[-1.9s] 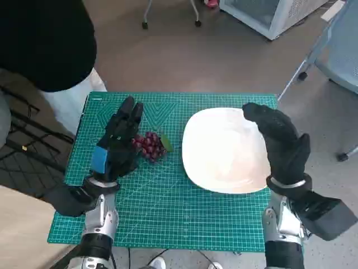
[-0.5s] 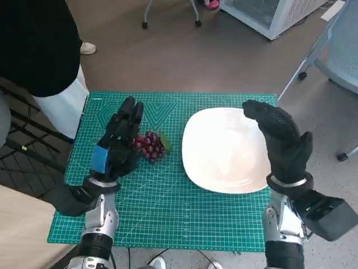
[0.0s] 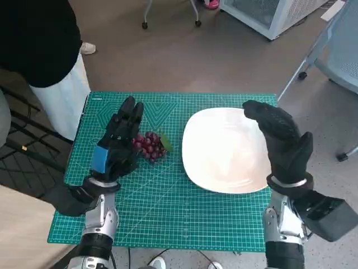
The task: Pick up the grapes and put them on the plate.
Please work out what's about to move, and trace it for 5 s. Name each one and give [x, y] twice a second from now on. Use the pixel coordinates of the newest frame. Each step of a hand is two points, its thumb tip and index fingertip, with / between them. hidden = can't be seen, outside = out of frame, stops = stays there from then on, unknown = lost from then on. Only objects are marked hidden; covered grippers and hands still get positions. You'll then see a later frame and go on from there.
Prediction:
left black-gloved robot hand: [139, 154]/[140, 104] [136, 157]/[138, 101] [135, 161]/[136, 101] [139, 168]/[141, 108] [141, 168]/[145, 111] [145, 164]/[151, 114] [149, 159]/[155, 118] [151, 156]/[158, 121] [151, 154]/[159, 123] [151, 151]/[159, 122] [152, 152]/[157, 126]

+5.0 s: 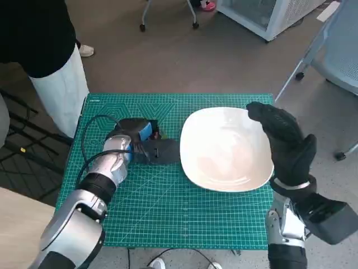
bunch of red grapes with green leaf: [144, 142] [144, 143] [144, 143] [144, 143] [143, 142] [141, 137] [141, 131] [141, 130] [144, 132] [184, 128] [216, 129]
left black-gloved robot hand: [152, 152]/[157, 126] [152, 152]/[157, 127] [152, 152]/[157, 127] [152, 152]/[157, 127] [151, 151]/[156, 126] [150, 147]/[156, 120] [150, 145]/[158, 112] [150, 147]/[157, 112] [154, 149]/[162, 114] [191, 149]/[201, 107] [222, 150]/[234, 106]
right black-gloved robot hand: [312, 135]/[248, 105] [312, 133]/[248, 103] [312, 133]/[247, 103] [311, 133]/[247, 103] [311, 133]/[247, 103] [310, 132]/[246, 102] [310, 131]/[246, 101] [309, 131]/[246, 101] [311, 130]/[247, 100] [314, 131]/[248, 101] [319, 135]/[253, 103]

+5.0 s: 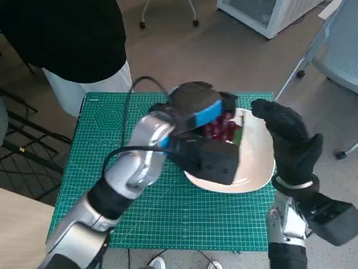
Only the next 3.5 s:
bunch of red grapes with green leaf: [216, 129] [224, 132] [231, 134] [235, 147] [234, 160] [233, 163] stops
left black-gloved robot hand: [222, 150]/[234, 106] [229, 152]/[244, 108] [237, 154]/[254, 109] [237, 157]/[262, 114] [228, 153]/[255, 111] [204, 142]/[221, 100] [172, 129]/[176, 88] [147, 119]/[139, 79]
right black-gloved robot hand: [319, 135]/[253, 103] [324, 138]/[258, 104] [328, 142]/[263, 105] [329, 142]/[265, 105] [327, 142]/[264, 105] [325, 140]/[262, 105] [321, 138]/[259, 104] [319, 136]/[256, 103]

